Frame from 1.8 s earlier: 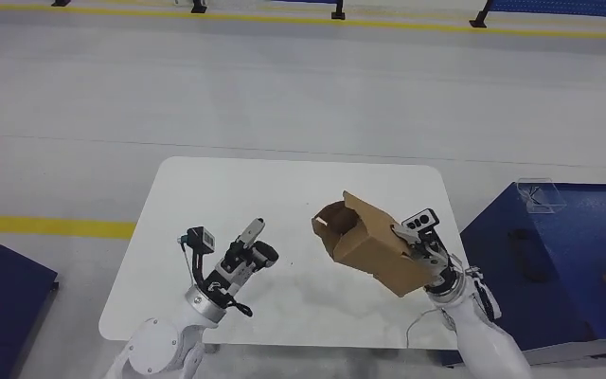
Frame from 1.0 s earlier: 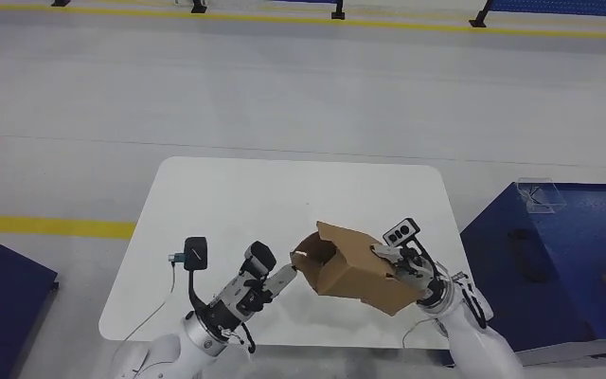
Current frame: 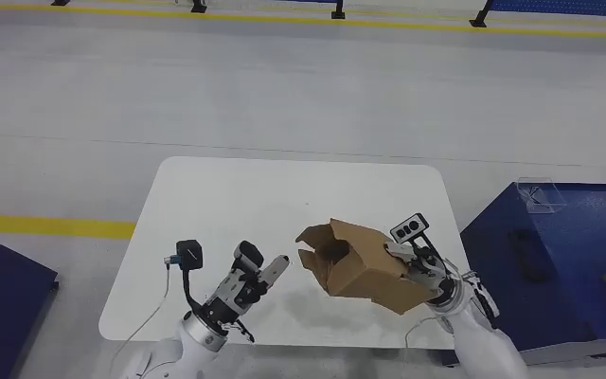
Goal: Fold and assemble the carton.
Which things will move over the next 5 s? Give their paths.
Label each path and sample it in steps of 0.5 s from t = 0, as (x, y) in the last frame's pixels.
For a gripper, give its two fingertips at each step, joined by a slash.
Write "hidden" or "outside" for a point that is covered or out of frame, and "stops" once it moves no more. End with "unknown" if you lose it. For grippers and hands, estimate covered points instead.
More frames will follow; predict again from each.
brown cardboard carton: (363, 265) (350, 284) (354, 275) (357, 281) (360, 288) (364, 295) (368, 308) (370, 309) (370, 298) (368, 286) (364, 289)
robot's left gripper: (258, 244)/(287, 260) (288, 260)/(324, 283) (272, 249)/(304, 261) (276, 253)/(313, 271) (279, 249)/(315, 278) (243, 236)/(278, 255) (288, 262)/(328, 304) (273, 247)/(313, 274) (282, 260)/(321, 306) (279, 262)/(315, 309) (291, 262)/(331, 306)
robot's right gripper: (384, 245)/(383, 245) (367, 267)/(367, 267) (373, 260)/(372, 260) (365, 267)/(364, 268) (369, 256)/(369, 256) (375, 266)/(374, 267) (366, 275)/(365, 276) (374, 270)/(373, 271) (367, 268)/(366, 269) (368, 251)/(368, 251) (366, 257)/(365, 257)

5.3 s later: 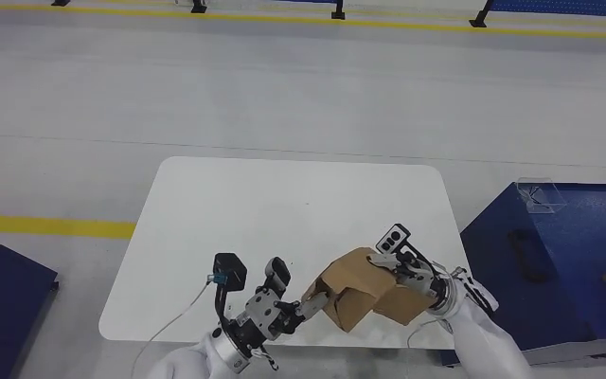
brown cardboard carton: (365, 290) (361, 291) (357, 293) (353, 295) (351, 294) (356, 283) (360, 289) (364, 293) (368, 291) (373, 294) (378, 297)
robot's left gripper: (288, 261)/(329, 298) (284, 255)/(323, 292) (285, 256)/(322, 296) (285, 253)/(327, 293) (284, 248)/(328, 288) (273, 244)/(316, 281) (242, 233)/(280, 257) (282, 252)/(324, 293) (269, 245)/(308, 279) (292, 260)/(335, 308) (298, 263)/(343, 312)
robot's right gripper: (367, 257)/(366, 257) (364, 258)/(364, 258) (359, 263)/(358, 263) (355, 265)/(355, 266) (356, 268)/(355, 269) (362, 256)/(361, 256) (364, 262)/(363, 263) (358, 265)/(358, 265) (363, 257)/(362, 257) stops

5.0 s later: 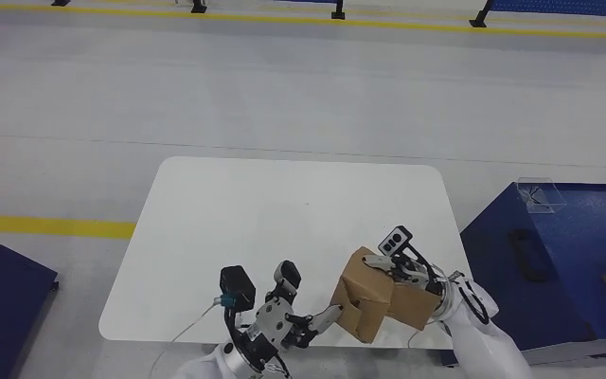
brown cardboard carton: (378, 297) (374, 296) (371, 289) (369, 277) (367, 277) (365, 281) (377, 239) (378, 256) (379, 263) (378, 259) (377, 269)
robot's left gripper: (298, 263)/(343, 312) (305, 263)/(355, 305) (304, 256)/(356, 291) (268, 253)/(310, 279) (292, 275)/(335, 316) (287, 268)/(331, 299) (276, 263)/(317, 287) stops
robot's right gripper: (362, 258)/(361, 259) (356, 260)/(356, 260) (355, 259)/(354, 260) (364, 243)/(364, 244) (356, 247)/(356, 248) (360, 246)/(359, 246) (368, 200)/(368, 201) (370, 239)/(370, 240) (370, 239)/(370, 240) (370, 225)/(370, 226) (389, 251)/(389, 252)

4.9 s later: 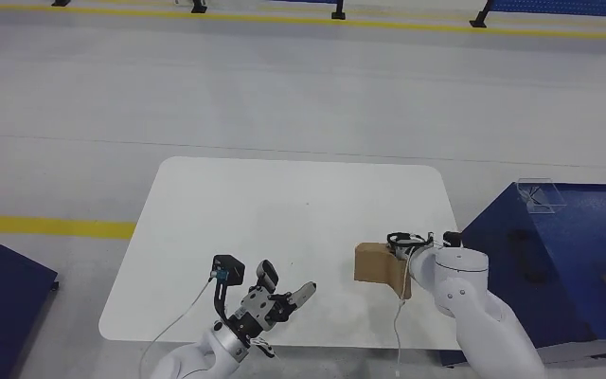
brown cardboard carton: (382, 266) (357, 278) (344, 280) (331, 283) (320, 285) (320, 285) (321, 285) (325, 281) (346, 266) (351, 258) (344, 255)
robot's left gripper: (276, 263)/(317, 287) (276, 263)/(317, 287) (276, 263)/(317, 287) (276, 263)/(317, 287) (276, 263)/(317, 287) (270, 300)/(310, 307) (293, 299)/(327, 301) (308, 288)/(309, 288) (340, 262)/(341, 262) (344, 252)/(345, 252) (328, 242)/(333, 241)
robot's right gripper: (387, 243)/(387, 244) (357, 248)/(357, 275) (360, 233)/(358, 257) (393, 200)/(392, 200) (396, 196)/(394, 202) (411, 175)/(392, 228) (412, 174)/(393, 228) (412, 174)/(393, 228) (421, 174)/(402, 227) (424, 210)/(431, 251) (424, 212)/(432, 254)

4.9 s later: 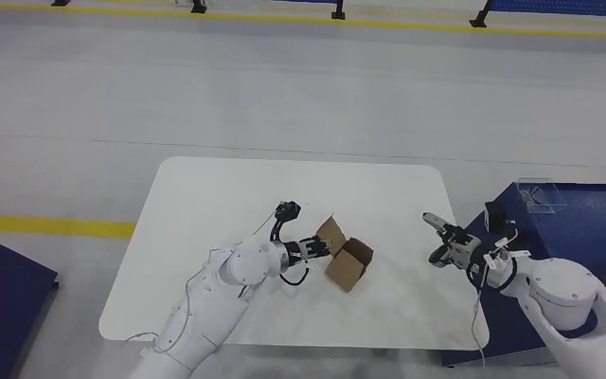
robot's left gripper: (333, 242)/(333, 242) (296, 258)/(328, 257) (301, 278)/(345, 286) (290, 278)/(340, 284) (302, 271)/(358, 276) (304, 264)/(359, 267) (289, 264)/(345, 264) (300, 260)/(354, 264) (295, 260)/(346, 261) (298, 259)/(348, 260) (305, 243)/(346, 239)
robot's right gripper: (424, 212)/(432, 254) (418, 215)/(447, 241) (390, 221)/(428, 232) (389, 230)/(430, 232) (356, 232)/(393, 225) (344, 249)/(378, 236) (342, 258)/(376, 243) (343, 256)/(378, 243) (342, 258)/(377, 245) (342, 252)/(378, 242) (361, 239)/(395, 235)

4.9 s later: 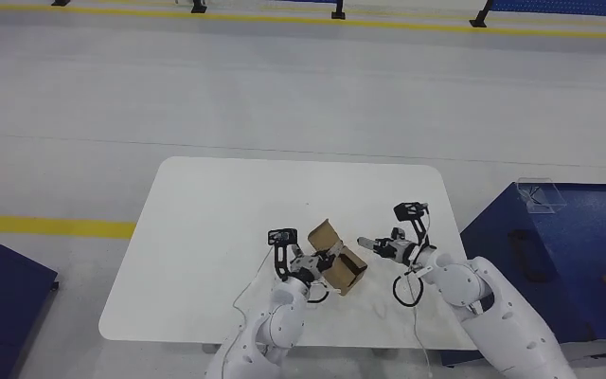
brown cardboard carton: (340, 261) (339, 261) (332, 271) (326, 279) (332, 277) (336, 276) (336, 278) (334, 279) (333, 280) stops
robot's left gripper: (302, 245)/(345, 242) (319, 238)/(331, 234) (309, 247)/(310, 247) (298, 265)/(316, 262) (310, 257)/(351, 273) (327, 267)/(371, 292) (333, 268)/(380, 294) stops
robot's right gripper: (356, 240)/(391, 236) (367, 243)/(401, 241) (369, 242)/(404, 239) (363, 260)/(399, 253) (357, 276)/(393, 265) (350, 269)/(386, 261) (356, 264)/(384, 259) (351, 274)/(381, 264) (347, 276)/(379, 266) (348, 275)/(380, 264) (342, 275)/(374, 263)

